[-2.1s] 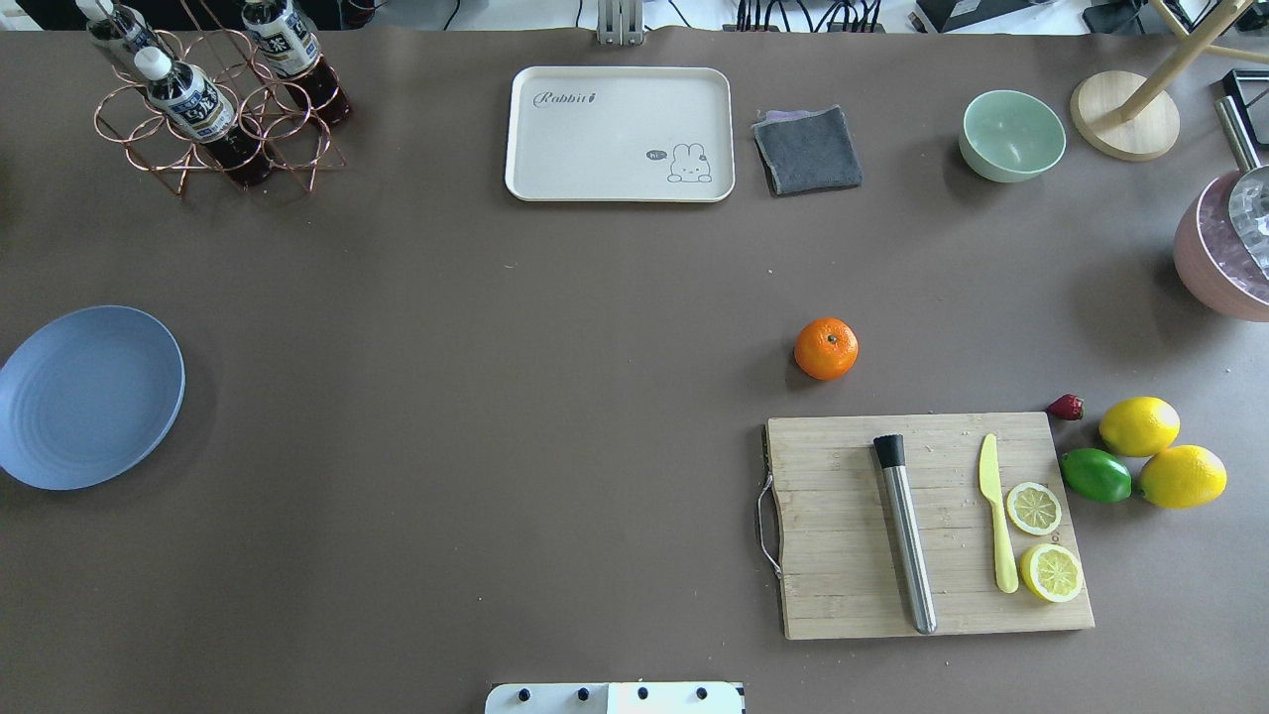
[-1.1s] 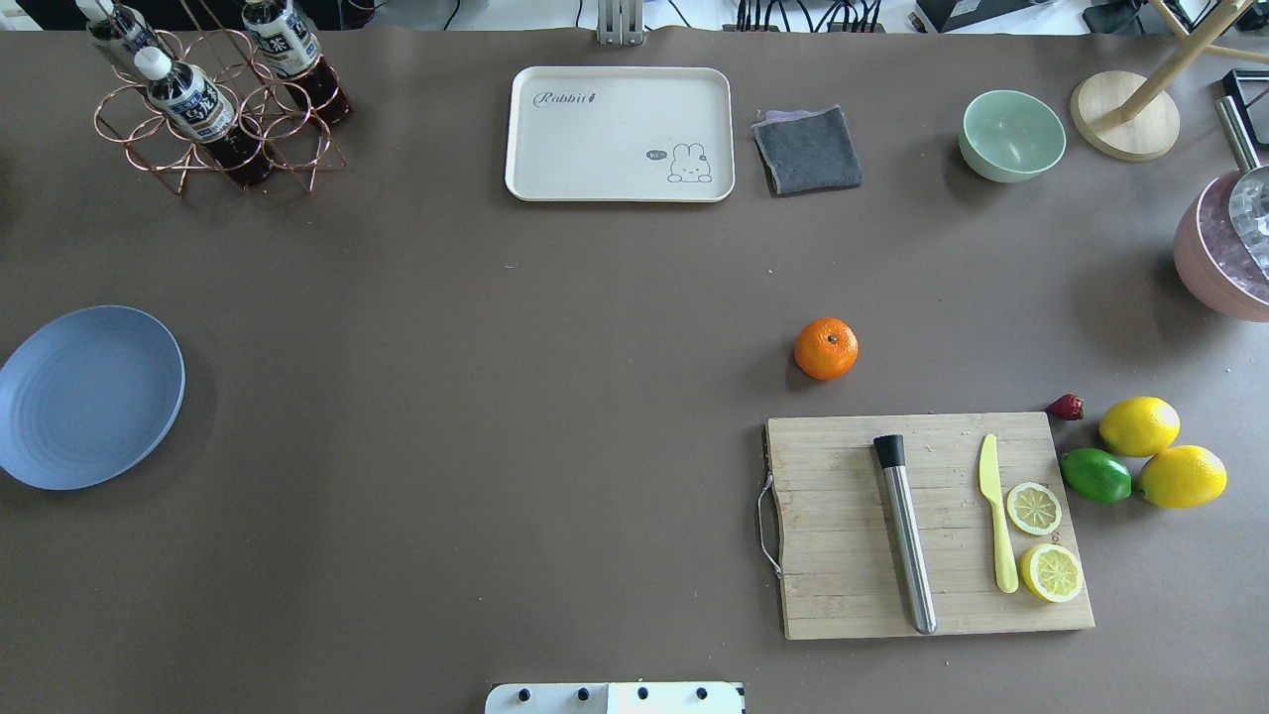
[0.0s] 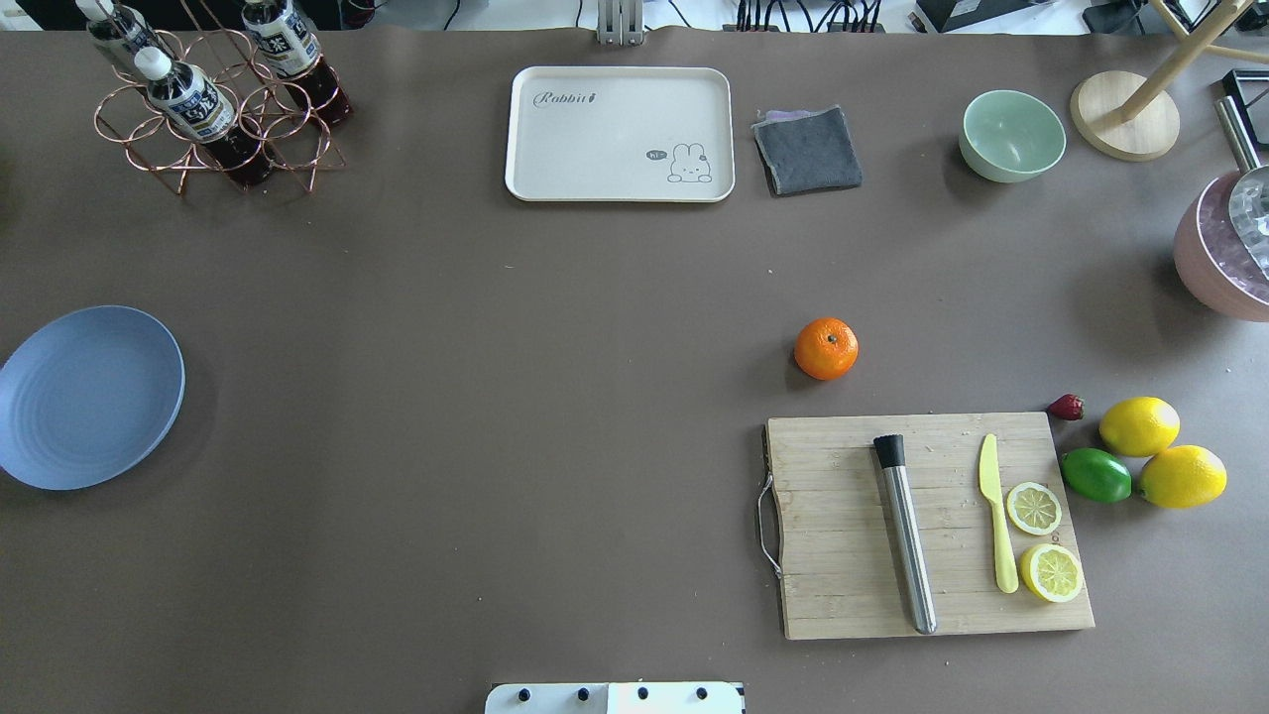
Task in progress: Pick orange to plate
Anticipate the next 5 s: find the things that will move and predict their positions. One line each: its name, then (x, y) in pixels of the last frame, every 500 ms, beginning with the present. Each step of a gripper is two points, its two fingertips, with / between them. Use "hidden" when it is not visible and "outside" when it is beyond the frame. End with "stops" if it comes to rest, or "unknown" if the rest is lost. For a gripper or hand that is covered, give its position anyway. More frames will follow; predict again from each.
blue plate: (87, 397) (87, 397) (87, 397) (87, 397) (87, 397) (87, 397) (89, 400) (91, 404) (191, 380) (378, 354) (556, 384)
robot's left gripper: outside outside outside outside outside/(14, 381) outside/(26, 389) outside/(37, 405) (17, 410)/(29, 411) (88, 383)/(93, 383) (292, 366)/(295, 365) (478, 399)/(482, 398)
robot's right gripper: outside outside outside outside outside outside outside outside outside (1109, 241)/(1185, 245) (919, 278)/(998, 283)

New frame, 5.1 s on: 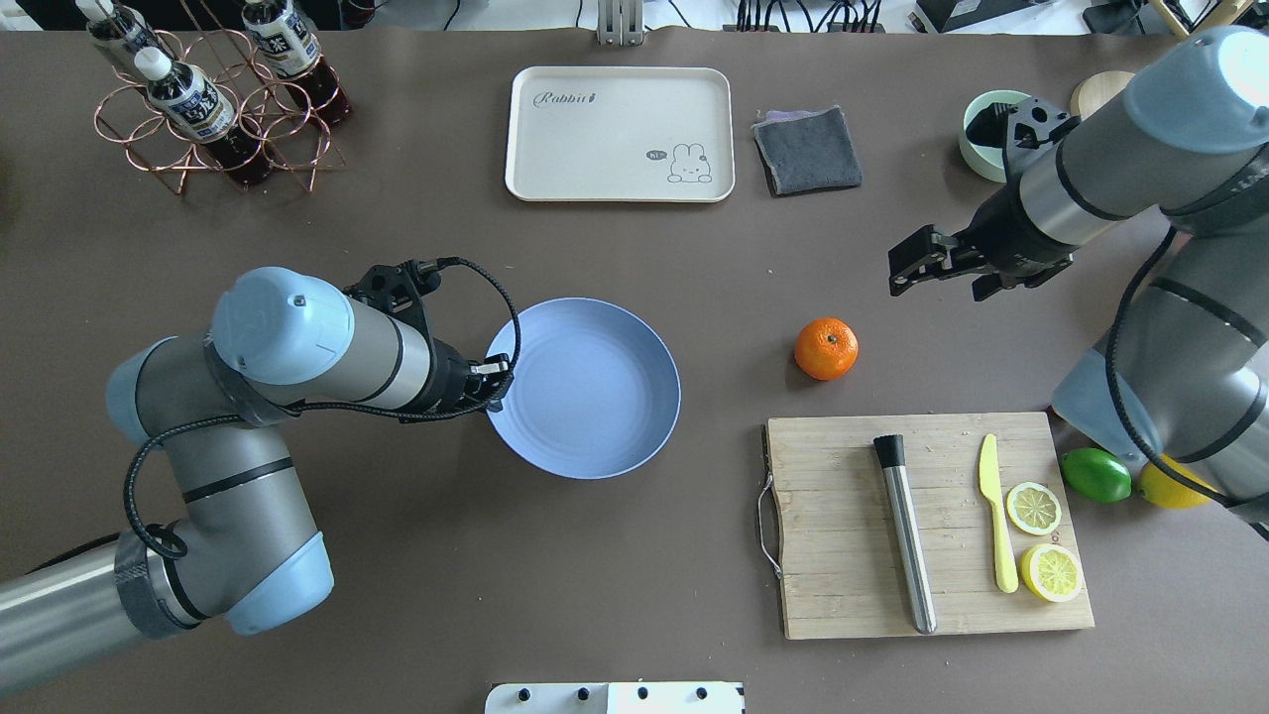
blue plate: (583, 389) (617, 414) (627, 422) stops
orange: (825, 349) (825, 349) (827, 349) (803, 340) (746, 334) (654, 388) (642, 414) (632, 436) stops
robot's left gripper: (493, 406)/(497, 404) (534, 436)/(539, 435) (540, 442)/(544, 441) (521, 448)/(566, 430) (463, 401)/(531, 375) (363, 344)/(433, 326) (345, 333)/(415, 318) (345, 333)/(415, 318) (330, 314)/(400, 297) (178, 254)/(250, 247) outside/(12, 224)
robot's right gripper: (896, 287)/(973, 291) (805, 331)/(878, 332) (794, 346)/(864, 342) (799, 345)/(854, 340) (716, 322)/(773, 324) (618, 384)/(678, 389) (605, 421)/(664, 425) (604, 429)/(663, 432) (594, 413)/(669, 418) (736, 291)/(813, 297) (1079, 236)/(1151, 229)

